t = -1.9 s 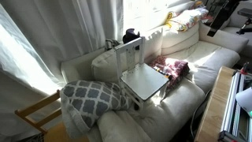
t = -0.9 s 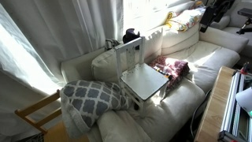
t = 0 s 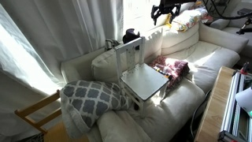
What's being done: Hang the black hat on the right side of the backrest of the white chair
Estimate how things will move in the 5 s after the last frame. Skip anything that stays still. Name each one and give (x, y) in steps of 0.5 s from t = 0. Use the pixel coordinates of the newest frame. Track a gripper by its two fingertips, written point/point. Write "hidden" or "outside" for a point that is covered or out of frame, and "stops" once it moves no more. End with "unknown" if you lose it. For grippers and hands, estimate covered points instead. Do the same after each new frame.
black hat: (132, 39) (132, 39) (132, 39) (132, 39) (132, 39) (132, 39) (132, 39) (132, 39) (132, 39) (136, 37) (140, 24)
gripper: (170, 23)/(156, 25) (169, 23)/(155, 25) (160, 27)/(148, 26) (149, 30)/(139, 27) (149, 28)/(139, 26) (150, 33)/(140, 31) (145, 35)/(137, 32) (141, 36)/(134, 34) (138, 35)/(136, 34) (141, 31)/(140, 31) (145, 19)/(145, 18)

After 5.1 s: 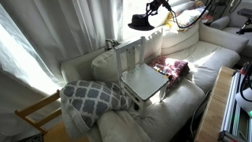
black hat: (141, 22) (142, 21) (143, 21) (145, 20) (148, 19) (151, 19) (152, 20) (148, 29) (145, 33) (144, 36) (144, 40)
gripper: (146, 18)/(145, 17) (149, 15)/(149, 15) (149, 15)/(149, 15) (149, 15)/(149, 15) (150, 12)/(150, 11) (158, 11)/(158, 10) (160, 19)/(160, 18) (154, 27)/(154, 26) (152, 28)/(152, 27) (150, 30)/(150, 30) (150, 37)/(150, 36)

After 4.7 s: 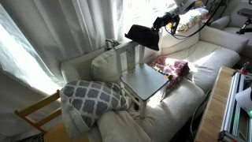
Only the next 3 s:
black hat: (144, 37) (144, 41) (145, 45) (146, 48) stops
gripper: (150, 33)/(150, 32) (150, 39)/(150, 36) (150, 41)/(151, 35) (152, 41)/(153, 35) (154, 30)/(156, 25) (159, 16)/(160, 12) (162, 9)/(163, 6)

